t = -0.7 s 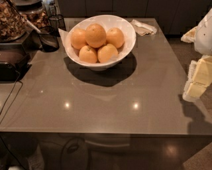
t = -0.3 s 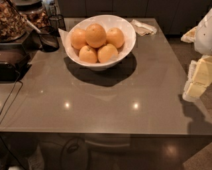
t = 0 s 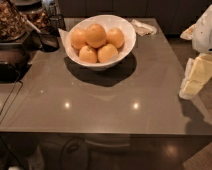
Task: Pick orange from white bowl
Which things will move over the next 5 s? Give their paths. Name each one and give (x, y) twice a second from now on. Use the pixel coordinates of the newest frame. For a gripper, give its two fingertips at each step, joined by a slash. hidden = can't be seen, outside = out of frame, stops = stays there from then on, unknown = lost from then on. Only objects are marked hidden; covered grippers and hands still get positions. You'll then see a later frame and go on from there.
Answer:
robot gripper with yellow fingers: (185, 97)/(182, 36) (166, 78)/(173, 29) (152, 68)/(163, 24) (142, 61)/(153, 20) (131, 54)/(142, 16) (119, 49)/(132, 12) (113, 46)/(128, 10) (104, 41)/(120, 9) (98, 39)/(115, 9) (94, 38)/(111, 10) (89, 38)/(106, 12)

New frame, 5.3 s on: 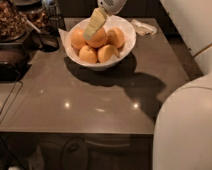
orange: (96, 36) (96, 36) (96, 36) (96, 36) (96, 36) (96, 36) (95, 35) (95, 29) (92, 27) (90, 27) (89, 29)
robot gripper with yellow fingers: (86, 38)/(104, 13) (86, 38)/(104, 17) (86, 41)/(104, 21) (86, 45)/(103, 25) (87, 47)/(102, 27) (88, 47)/(101, 28) (88, 44)/(101, 27) (88, 38)/(100, 21) (85, 36)/(98, 19) (82, 37)/(97, 19) (79, 39)/(95, 20)

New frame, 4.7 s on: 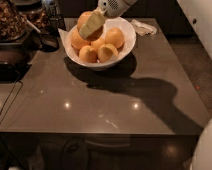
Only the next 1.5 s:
orange: (90, 26) (88, 30) (88, 33) (88, 36)
robot gripper with yellow fingers: (82, 37)/(96, 19) (78, 41)/(95, 21) (76, 45)/(94, 23) (75, 48)/(95, 25)

